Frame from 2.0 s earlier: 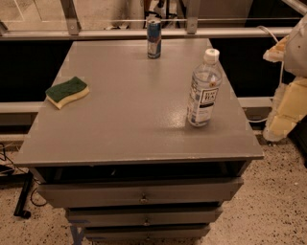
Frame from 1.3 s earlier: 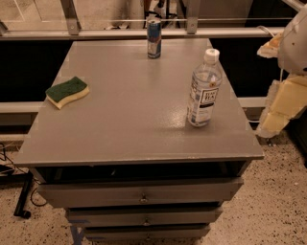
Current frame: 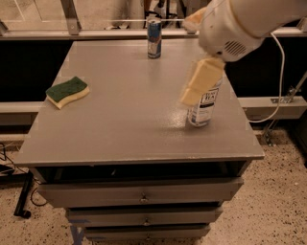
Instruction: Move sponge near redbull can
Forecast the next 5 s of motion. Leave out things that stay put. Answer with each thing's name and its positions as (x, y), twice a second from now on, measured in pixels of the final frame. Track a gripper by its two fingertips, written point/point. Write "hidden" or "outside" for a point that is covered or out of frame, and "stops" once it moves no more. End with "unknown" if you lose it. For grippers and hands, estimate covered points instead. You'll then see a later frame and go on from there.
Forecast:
green and yellow sponge: (68, 92) (68, 92) (68, 92) (68, 92) (68, 92) (68, 92) (68, 92) (68, 92) (67, 92) (68, 90) (70, 83)
robot gripper: (185, 104)/(183, 25) (149, 105)/(158, 36) (130, 100)/(142, 37) (116, 102)/(129, 40) (97, 102)/(110, 43) (83, 106)/(95, 49) (71, 108)/(85, 56) (67, 111)/(82, 61) (66, 107)/(78, 70) (67, 100)/(75, 75) (72, 90)/(77, 68)

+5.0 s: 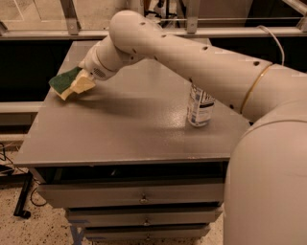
green and yellow sponge: (70, 83) (83, 68) (94, 59) (113, 52) (140, 48) (161, 47) (175, 45) (178, 46) (181, 47) (182, 47) (179, 48)
robot gripper: (72, 90)/(77, 68) (85, 77)/(89, 55) (97, 68)/(101, 46) (116, 61)/(118, 40) (144, 56)/(143, 36) (164, 54)/(164, 35) (176, 53)/(178, 34) (178, 53)/(181, 35) (181, 53)/(184, 36) (181, 54)/(185, 37) (177, 55)/(182, 38)

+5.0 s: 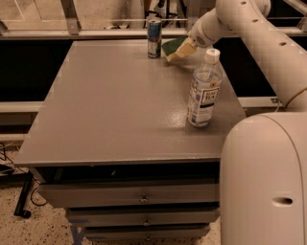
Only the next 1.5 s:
green and yellow sponge: (179, 48) (178, 52) (177, 55) (177, 57)
robot gripper: (177, 55)/(182, 38) (175, 56)/(184, 36) (174, 58)/(187, 34) (174, 58)/(188, 33)

